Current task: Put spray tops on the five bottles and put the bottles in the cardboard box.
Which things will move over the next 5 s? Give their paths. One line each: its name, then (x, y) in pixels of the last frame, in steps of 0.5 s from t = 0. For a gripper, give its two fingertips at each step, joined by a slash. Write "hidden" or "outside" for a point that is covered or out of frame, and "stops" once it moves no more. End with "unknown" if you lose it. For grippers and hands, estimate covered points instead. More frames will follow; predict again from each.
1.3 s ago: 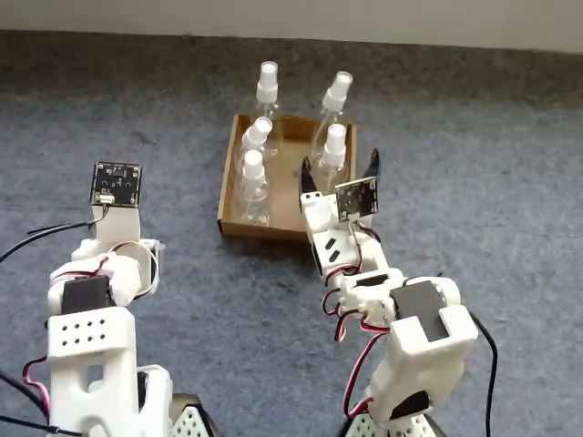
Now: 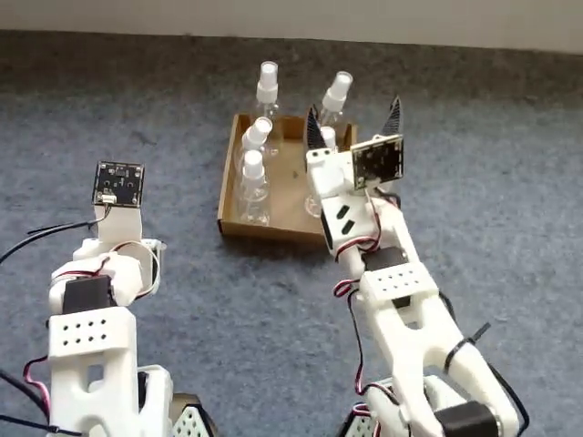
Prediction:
left gripper: (125, 249)/(155, 249) (117, 239)/(153, 239) (111, 233)/(154, 231) (127, 271)/(161, 269) (138, 308)/(159, 309) stops
right gripper: (312, 105)/(397, 95) (331, 112)/(409, 99) (340, 204)/(366, 193) (338, 259)/(346, 257) (339, 281)/(346, 280) (342, 301)/(349, 300) (342, 301)/(349, 300) (342, 301)/(349, 300) (342, 303)/(349, 301) (343, 309)/(350, 307) (343, 309)/(350, 307)

